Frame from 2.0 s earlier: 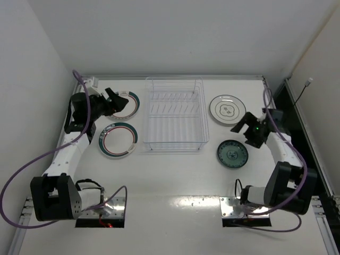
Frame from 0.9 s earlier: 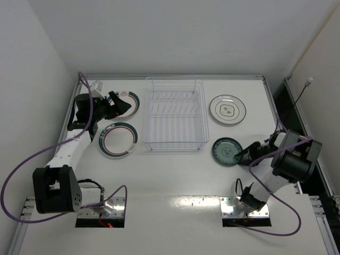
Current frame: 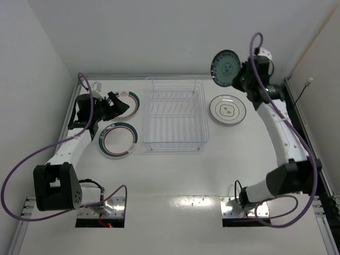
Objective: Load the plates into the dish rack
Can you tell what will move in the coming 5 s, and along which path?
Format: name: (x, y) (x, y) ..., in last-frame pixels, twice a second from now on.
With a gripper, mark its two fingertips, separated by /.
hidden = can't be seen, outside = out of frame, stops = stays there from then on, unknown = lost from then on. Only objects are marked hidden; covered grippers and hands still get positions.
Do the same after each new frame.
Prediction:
small blue-green patterned plate: (226, 69) (200, 83) (200, 89) (194, 100) stops
white plate with thin dark rim: (227, 110) (227, 110) (227, 110) (227, 110) (227, 110) (227, 110) (225, 107) (224, 107) (224, 107) (221, 96) (220, 78)
robot's right gripper: (234, 80)/(234, 80) (209, 88)/(209, 88) (207, 94)/(207, 94) (198, 106)/(198, 106) (210, 95)/(218, 97) (244, 123)/(247, 128) (240, 118)/(243, 122) (239, 119)/(241, 123) (234, 114)/(236, 118) (231, 113)/(231, 114) (236, 85)/(236, 85)

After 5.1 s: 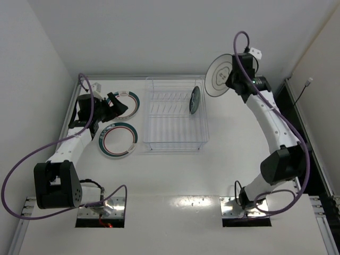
white plate with thin dark rim: (220, 75) (198, 89) (193, 93) (190, 96) stops
plate with green and red rim: (118, 140) (118, 140) (118, 140) (118, 140) (118, 140) (118, 140) (118, 140) (119, 139) (120, 136) (117, 131) (111, 106)
robot's left gripper: (116, 112)/(127, 107) (116, 112)/(127, 107) (116, 112)/(127, 107) (116, 112)/(126, 107) (108, 116)/(121, 108) (97, 143)/(105, 128) (108, 159)/(113, 144) (113, 151)/(114, 148) (117, 153)/(118, 150) (118, 152)/(118, 152) (100, 118)/(100, 118)
robot's right gripper: (233, 81)/(233, 81) (210, 87)/(210, 87) (201, 89)/(202, 89) (195, 94)/(196, 94) (190, 94)/(199, 94) (185, 88)/(196, 89) (186, 96)/(197, 97) (193, 93)/(204, 95) (195, 95)/(205, 98) (198, 94)/(208, 98) (176, 94)/(182, 98)

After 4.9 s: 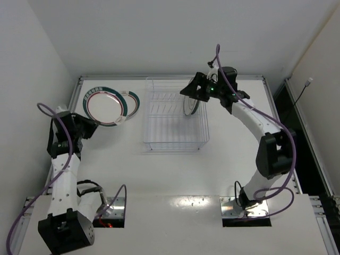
plate with green and red rim: (105, 107) (134, 104) (154, 106) (184, 86) (192, 87) (192, 90) (191, 91) (188, 90) (187, 91) (186, 91) (184, 89)
robot's left gripper: (100, 122)/(100, 122) (125, 119)/(125, 119) (141, 121)/(143, 119) (113, 115)/(128, 107) (103, 131)/(119, 122) stops
robot's right gripper: (181, 92)/(188, 96) (166, 101)/(168, 105) (160, 109)/(161, 109) (192, 83)/(193, 83) (196, 91)/(198, 91) (195, 91)/(196, 91) (194, 91)/(196, 91) (192, 91)/(193, 91) (191, 91)/(192, 91) (190, 90)/(191, 90) (189, 88)/(190, 88)

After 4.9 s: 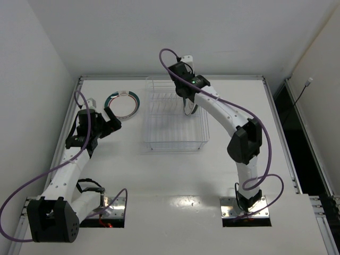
plate with green and red rim: (184, 88) (183, 94) stops
plate with green and red rim: (122, 105) (122, 105) (122, 105) (122, 105) (122, 105) (122, 105) (122, 105) (128, 104) (104, 74) (135, 91) (146, 93)
robot's left gripper: (104, 129)/(120, 122) (104, 129)/(120, 122) (104, 129)/(120, 122) (104, 130)/(120, 122) (109, 135)/(118, 123) (116, 130)/(120, 118) (118, 119)/(120, 113) (122, 115)/(122, 115) (96, 90)/(96, 90) (130, 110)/(130, 110) (134, 106)/(134, 106)
robot's right gripper: (189, 88)/(190, 88) (188, 93)/(189, 93) (189, 98)/(190, 98) (184, 91)/(193, 92) (174, 88)/(186, 88) (175, 97)/(188, 97) (173, 102)/(184, 103) (173, 104)/(182, 105) (166, 104)/(172, 105) (163, 102)/(167, 102) (167, 98)/(169, 99)

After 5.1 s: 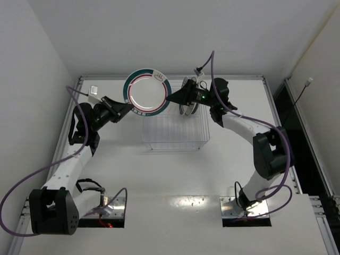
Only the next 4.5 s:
plate with green and red rim: (147, 92) (156, 94) (178, 85) (182, 93) (180, 92) (177, 91) (176, 92) (177, 95) (178, 96) (180, 96)
robot's left gripper: (134, 105)/(134, 105) (140, 105)/(140, 105) (126, 110)/(137, 106) (107, 118)/(121, 112) stops
robot's right gripper: (166, 99)/(169, 100) (163, 104)/(164, 104) (184, 94)/(184, 94) (189, 95)/(190, 95) (186, 94)/(186, 94) (185, 96)/(185, 96) (186, 97)/(186, 97) (182, 102)/(183, 102) (171, 100)/(186, 101) (184, 78)/(204, 81)

